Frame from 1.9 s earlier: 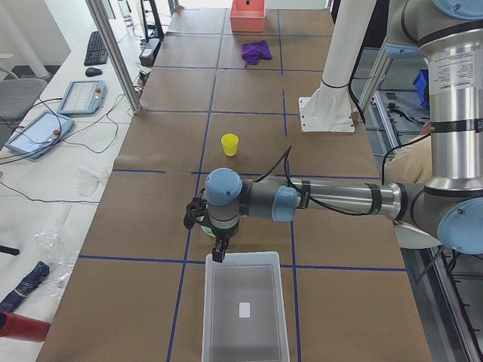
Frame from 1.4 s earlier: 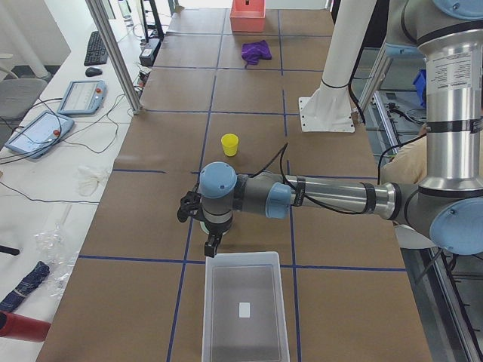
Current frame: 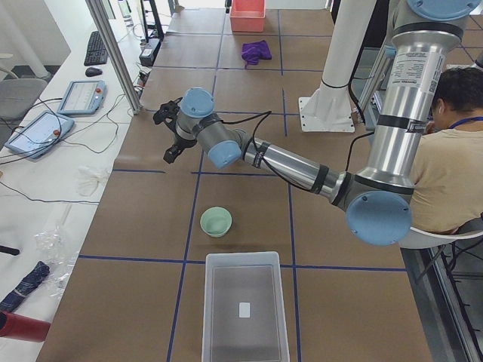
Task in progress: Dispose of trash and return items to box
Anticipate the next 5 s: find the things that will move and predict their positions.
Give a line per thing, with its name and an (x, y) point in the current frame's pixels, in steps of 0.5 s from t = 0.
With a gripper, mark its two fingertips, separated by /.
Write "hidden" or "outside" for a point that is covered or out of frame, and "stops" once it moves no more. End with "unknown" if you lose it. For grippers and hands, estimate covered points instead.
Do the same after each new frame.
yellow cup: hidden hidden hidden (229, 144) (228, 144) (222, 144) (216, 145) (214, 152) (232, 195) (249, 239) (259, 267)
robot's left gripper: (171, 162)/(188, 146) (195, 140)/(206, 123) (214, 141)/(216, 124) (222, 151)/(222, 138) (227, 153)/(227, 142) (230, 147)/(230, 145) (223, 139)/(223, 139) (207, 158)/(207, 157) (217, 220)/(217, 220) (247, 258)/(247, 258) (258, 277)/(258, 276)
robot's right gripper: (227, 15)/(226, 9) (227, 18)/(225, 12) (226, 21)/(223, 14) (226, 23)/(223, 16) stops

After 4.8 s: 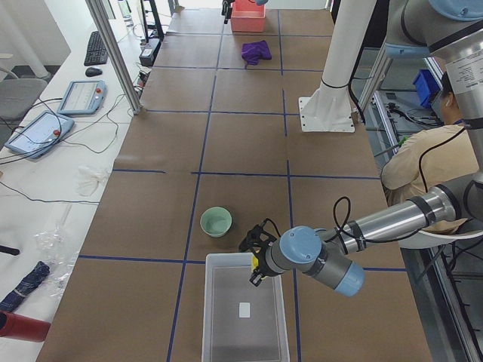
yellow cup: (259, 263) (259, 271) (258, 280) (256, 291) (251, 306) (250, 311) (250, 311) (250, 311) stops
purple cloth: (256, 52) (256, 52) (256, 52) (256, 52) (256, 52) (256, 52) (256, 52) (255, 51) (250, 46) (246, 39) (247, 26)
robot's left gripper: (255, 271)/(256, 271) (259, 280)/(259, 279) (259, 281)/(260, 280) (255, 284)/(263, 273) (226, 263)/(241, 246) (190, 232)/(210, 214) (178, 220)/(198, 202) stops
robot's right gripper: (225, 25)/(223, 17) (225, 25)/(223, 17) (225, 25)/(223, 17) (225, 26)/(223, 18) (226, 26)/(223, 18) (241, 39)/(237, 32) (254, 53)/(250, 46) (256, 56)/(252, 49) (252, 51)/(252, 51) (240, 21)/(240, 20) outside

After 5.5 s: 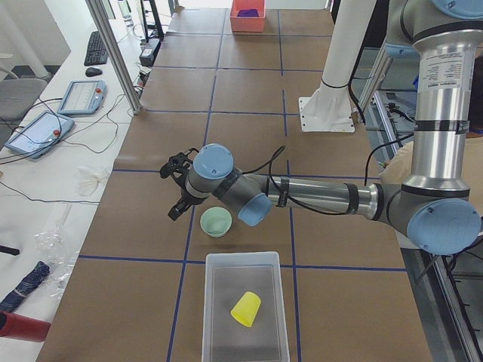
light green bowl: (216, 222) (216, 222) (216, 222) (216, 222) (216, 222) (221, 214) (227, 205) (236, 226) (243, 247) (230, 263) (216, 279)
robot's left gripper: (176, 215)/(195, 196) (176, 217)/(192, 197) (195, 228)/(205, 208) (210, 239)/(215, 222) (214, 239)/(216, 223) (217, 235)/(219, 225) (223, 218)/(223, 217) (229, 222)/(229, 221) (234, 263)/(235, 262) (221, 282)/(221, 281) (206, 293)/(207, 292)
robot's right gripper: outside (238, 4)/outside (236, 15)/(233, 9) stops

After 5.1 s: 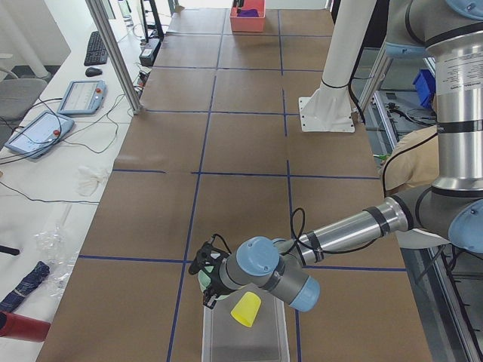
yellow cup: (246, 309) (250, 310) (254, 311) (258, 312) (259, 312) (261, 312) (258, 312) stops
light green bowl: (214, 281) (219, 288) (224, 294) (229, 301) stops
robot's left gripper: (205, 293)/(206, 291) (199, 290)/(205, 280) (186, 262)/(198, 237) (200, 263)/(208, 236) (214, 268)/(220, 240) (212, 263)/(219, 235) (212, 261)/(219, 233) stops
robot's right gripper: (238, 15)/(234, 9) (238, 15)/(235, 9) (237, 14)/(234, 9) (241, 15)/(239, 9) (245, 10)/(245, 4) stops

